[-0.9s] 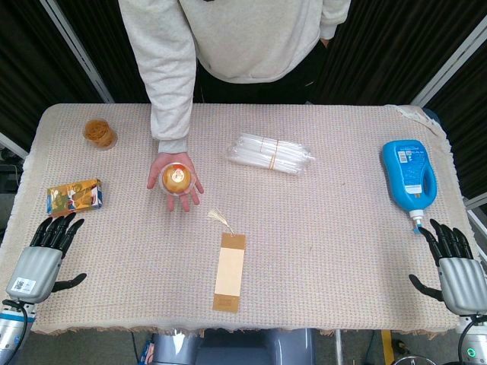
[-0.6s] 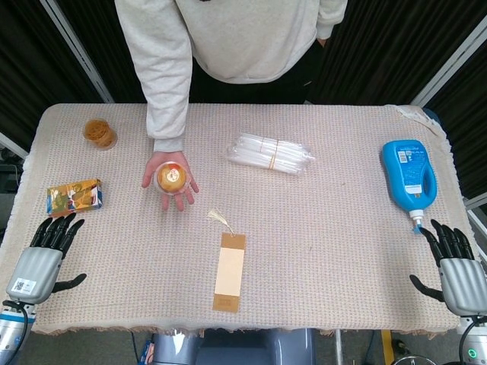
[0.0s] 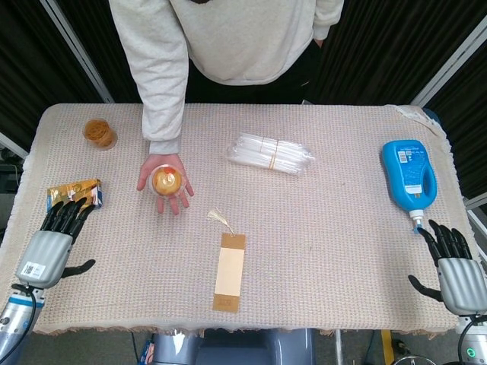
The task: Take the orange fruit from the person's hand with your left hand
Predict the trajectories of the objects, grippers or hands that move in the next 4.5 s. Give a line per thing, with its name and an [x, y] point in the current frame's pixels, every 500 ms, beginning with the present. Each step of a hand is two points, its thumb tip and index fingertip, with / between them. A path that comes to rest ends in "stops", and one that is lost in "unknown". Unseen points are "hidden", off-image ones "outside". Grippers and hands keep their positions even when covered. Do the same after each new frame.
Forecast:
orange fruit in clear cup: [167, 181] [165, 184] [164, 186] [160, 188] hidden [155, 195] [151, 203] [135, 241] [134, 250] [134, 253]
left robot hand: [94, 261]/[94, 205] [126, 217]/[132, 164] [160, 211]/[170, 165] [169, 210]/[176, 176] [169, 203]/[173, 177] [168, 201]/[169, 180] [163, 206]/[161, 191] [144, 245]/[142, 230] [143, 254]/[143, 239] [142, 259]/[148, 224]
right robot hand: [409, 276]/[418, 228] [407, 277]/[416, 230] [412, 284]/[421, 235] [415, 286]/[423, 237] [416, 286]/[424, 237] [416, 285]/[425, 237] stops
human hand: [139, 189]/[160, 213] [136, 192]/[157, 216] [135, 194]/[157, 218] [130, 195]/[153, 220] [128, 194]/[151, 219] [130, 193]/[152, 220] [131, 194]/[153, 220] [133, 195]/[155, 219] [136, 197]/[157, 220] [137, 196]/[159, 219]

